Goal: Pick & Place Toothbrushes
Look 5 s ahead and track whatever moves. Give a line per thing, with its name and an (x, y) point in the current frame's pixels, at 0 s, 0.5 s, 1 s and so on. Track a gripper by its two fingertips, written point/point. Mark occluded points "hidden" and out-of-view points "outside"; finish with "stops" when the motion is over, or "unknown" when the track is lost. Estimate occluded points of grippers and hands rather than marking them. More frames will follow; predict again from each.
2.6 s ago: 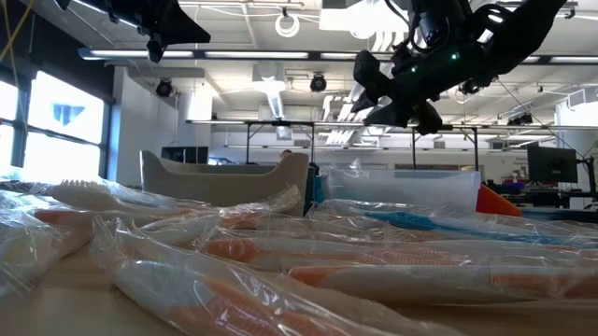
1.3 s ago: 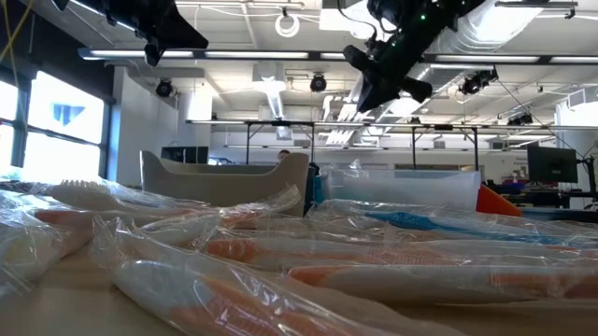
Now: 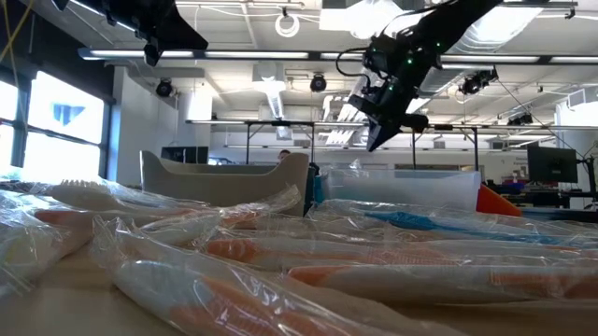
robot's right gripper: (371, 148)/(371, 148) (362, 177)/(362, 177) (349, 177)/(349, 178) (337, 171)/(337, 171) (339, 151)/(339, 151) (360, 68)/(360, 68) (392, 34)/(392, 34) (396, 29)/(396, 29) (391, 27)/(391, 28) (449, 70)/(449, 70) (489, 89)/(484, 101)

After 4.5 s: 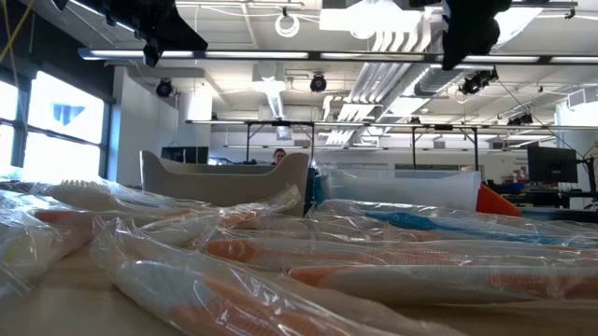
wrapped blue and white toothbrush: (561, 234) (561, 234) (561, 234) (561, 234) (561, 234) (561, 234) (561, 234) (563, 230) (540, 191) (457, 115) (376, 66)
robot's right gripper: (449, 70)/(449, 70) (489, 89)/(484, 101) (581, 128)/(566, 138) outside outside outside outside outside outside (484, 124)/(485, 126) (392, 82)/(392, 83)

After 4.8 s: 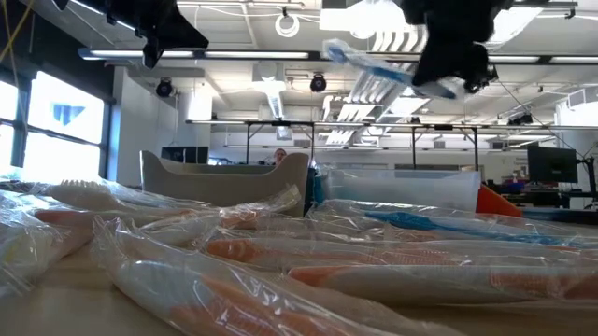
wrapped blue and white toothbrush: (392, 73) (351, 55) (339, 26) (329, 23) (320, 26) (320, 23) (320, 19) (308, 25) (294, 33) (288, 35) (288, 33)
robot's left gripper: (209, 43)/(209, 43) (212, 36)/(212, 36) (214, 35)/(214, 35) (259, 47)/(259, 47) (269, 24)/(269, 24) (269, 21)/(269, 6) (279, 12)/outside (287, 6)/outside (291, 9)/outside (292, 12)/outside (291, 8)/(291, 7)
robot's right gripper: (416, 87)/(416, 88) (366, 72)/(367, 73) (338, 35)/(339, 36) (331, 50)/(332, 51) (327, 44)/(328, 45) (325, 40)/(326, 41) (322, 33)/(322, 34) (316, 37)/(317, 38) (295, 49)/(295, 50) stops

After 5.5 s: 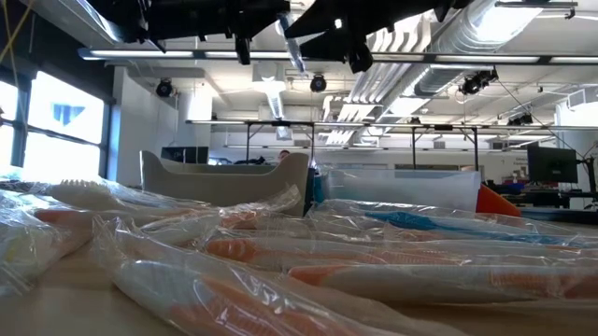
wrapped blue and white toothbrush: (288, 31) (287, 30) (285, 32) (275, 41) (265, 50) (257, 74) (255, 107) (254, 133) (255, 146) (256, 158) (257, 169)
robot's left gripper: (291, 6)/(291, 5) (291, 5)/(291, 4) (291, 6)/(291, 4) (290, 13)/(290, 12) (280, 40)/(280, 39) (270, 60)/(270, 59) (272, 100)/(272, 100) (273, 123)/(273, 122) (272, 147)/(272, 147) (271, 148)/(272, 147) (267, 151)/(271, 147)
robot's right gripper: (287, 36)/(295, 51) outside/(345, 22) outside/(390, 4) (409, 5)/(409, 6) (414, 16)/(414, 16) stops

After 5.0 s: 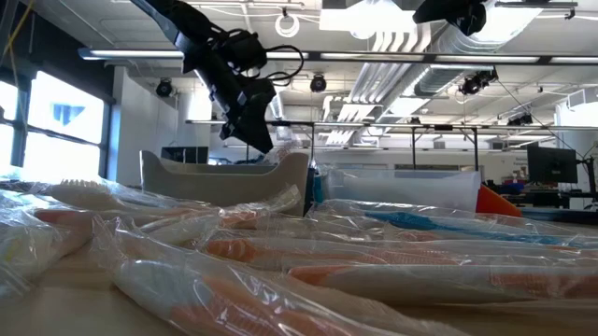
robot's left gripper: (267, 151)/(271, 147) (267, 151)/(273, 145) (271, 148)/(276, 143) (277, 132)/(277, 132) (267, 58)/(267, 58) (244, 27)/(244, 27) (215, 2)/(215, 2) outside outside stops
robot's right gripper: (415, 19)/(415, 19) (415, 19)/(415, 19) (415, 19)/(415, 19) (415, 19)/(415, 19) (414, 20)/(414, 21) (413, 19)/(413, 20) (413, 18)/(413, 19) (404, 32)/(404, 32) (397, 47)/(397, 48) (400, 38)/(400, 39) (388, 2)/(388, 3)

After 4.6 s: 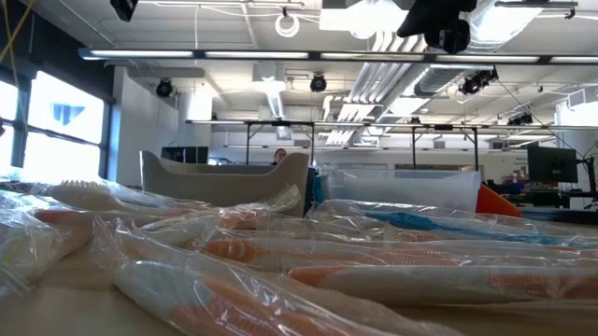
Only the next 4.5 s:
wrapped blue toothbrush: (475, 229) (475, 229) (475, 229) (475, 229) (475, 229) (475, 229) (475, 229) (475, 229) (480, 231) (465, 164)
wrapped orange toothbrush: (432, 236) (432, 236) (432, 236) (432, 236) (432, 236) (432, 236) (432, 236) (432, 236) (432, 236) (425, 179)
wrapped pale orange toothbrush: (381, 225) (381, 225) (381, 225) (381, 225) (381, 225) (381, 225) (381, 225) (381, 225) (381, 225) (385, 185)
robot's right gripper: (399, 35)/(399, 35) outside outside (408, 39)/(408, 39) (402, 107)/(411, 114) (379, 166)/(401, 175) (378, 181)/(398, 187) (393, 216)/(413, 220) (406, 228)/(415, 229) (393, 164)/(394, 165)

